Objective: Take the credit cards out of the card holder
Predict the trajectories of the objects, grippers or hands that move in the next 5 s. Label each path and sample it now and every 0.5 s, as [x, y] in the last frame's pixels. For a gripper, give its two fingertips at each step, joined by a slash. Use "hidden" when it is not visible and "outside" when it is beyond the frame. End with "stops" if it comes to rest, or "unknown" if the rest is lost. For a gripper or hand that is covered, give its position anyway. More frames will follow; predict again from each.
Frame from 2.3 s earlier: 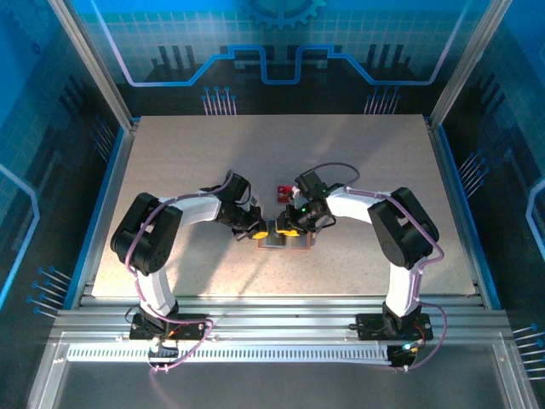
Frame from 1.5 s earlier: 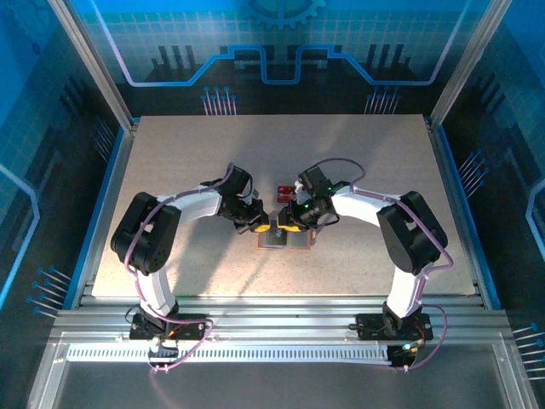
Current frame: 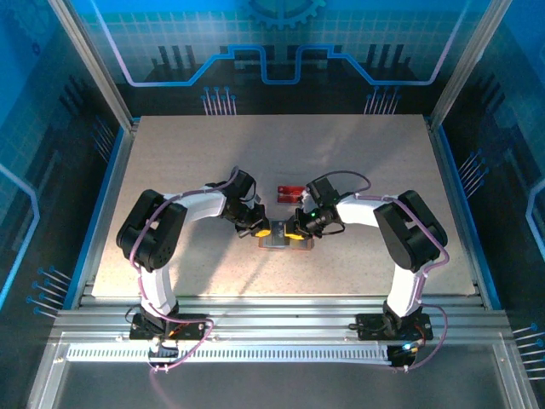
black credit card: [280, 233] [282, 233] [286, 233] [291, 233] [295, 229] [296, 217] [302, 203] [299, 196] [294, 184] stops
robot's left gripper: [269, 233]/[269, 233] [268, 233]/[268, 233] [267, 234]/[267, 234] [263, 236]/[263, 236] [263, 233]/[263, 233] [261, 224]/[262, 223] [254, 221]/[256, 220] [251, 217]/[253, 216] stops
robot's right gripper: [286, 234]/[289, 235] [288, 235]/[289, 235] [293, 234]/[295, 234] [298, 234]/[299, 235] [299, 229]/[300, 229] [301, 217]/[302, 217] [308, 203]/[308, 203] [305, 195]/[305, 195] [298, 179]/[298, 179] stops

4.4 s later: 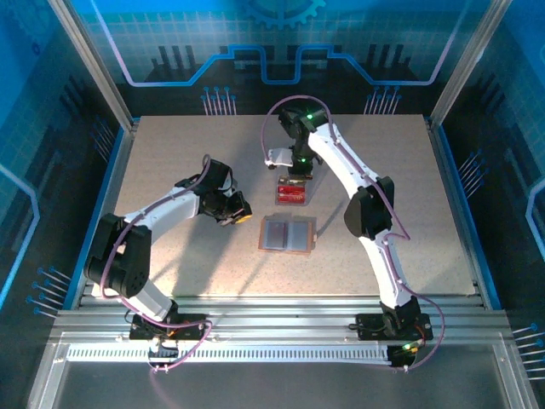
black credit card: [292, 181] [293, 181] [293, 181] [293, 179] [291, 172] [290, 170] [292, 178] stops
robot's right gripper: [296, 179]/[296, 179] [296, 178]/[296, 178] [297, 177]/[297, 177] [297, 174]/[297, 174] [295, 168]/[295, 168] [293, 167]/[293, 167] [295, 175]/[295, 174] [298, 181]/[298, 181] [298, 182]/[298, 177] [299, 184]/[301, 178] [294, 198]/[298, 192]

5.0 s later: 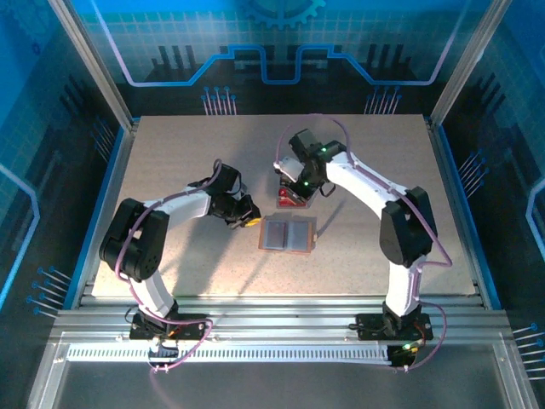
robot's left gripper: [258, 221]/[260, 220] [261, 225]/[263, 224] [265, 232]/[265, 232] [263, 234]/[263, 234] [263, 235]/[263, 235] [262, 236]/[262, 236] [262, 236]/[262, 236] [265, 226]/[266, 225] [272, 233]/[276, 231] stops
robot's right gripper: [294, 198]/[298, 192] [284, 213]/[289, 212] [276, 223]/[282, 225] [274, 230]/[280, 232] [272, 232]/[278, 234] [274, 234]/[282, 237] [277, 235]/[285, 238] stops

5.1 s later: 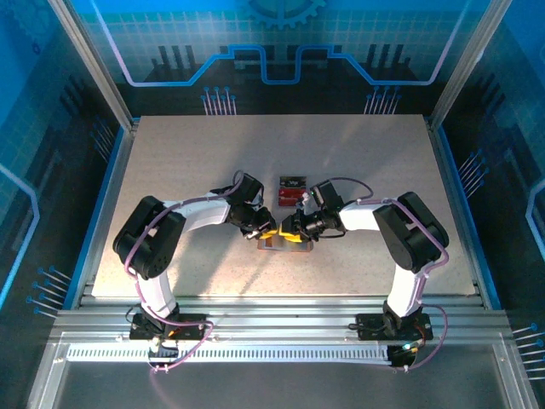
robot's left gripper: [272, 234]/[275, 232] [272, 234]/[275, 232] [280, 223]/[285, 220] [295, 229]/[302, 226] [298, 236]/[306, 232] [299, 232]/[307, 228] [278, 224]/[285, 219] [267, 233]/[272, 229] [269, 231]/[270, 230] stops
robot's right gripper: [280, 233]/[286, 237] [282, 228]/[288, 231] [294, 216]/[300, 220] [307, 211]/[313, 216] [311, 216]/[317, 221] [311, 217]/[317, 222] [298, 220]/[305, 224] [283, 225]/[290, 229] [280, 230]/[287, 234] [278, 229]/[284, 233] [276, 231]/[282, 234]

